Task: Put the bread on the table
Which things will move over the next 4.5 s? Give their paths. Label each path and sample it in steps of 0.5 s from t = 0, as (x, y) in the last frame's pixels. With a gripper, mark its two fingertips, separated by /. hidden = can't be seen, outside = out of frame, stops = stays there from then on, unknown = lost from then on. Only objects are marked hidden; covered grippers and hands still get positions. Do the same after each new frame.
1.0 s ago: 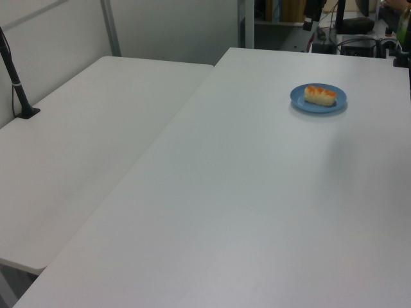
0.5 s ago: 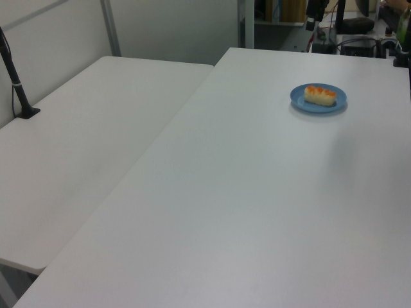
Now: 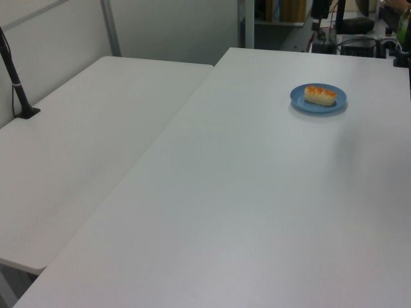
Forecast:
golden bread loaf: (320, 96) (320, 96) (320, 96) (320, 96) (322, 94) (325, 80) (318, 104) (297, 145) (289, 156) (289, 156)
gripper: (324, 19)/(316, 31) (343, 32)/(336, 46) (333, 65)/(325, 79) (323, 87)/(314, 99) (318, 93)/(315, 98) (324, 77)/(322, 81) (316, 102)/(313, 106) (294, 144)/(290, 149) (289, 150)/(282, 160) (295, 103)/(281, 119)

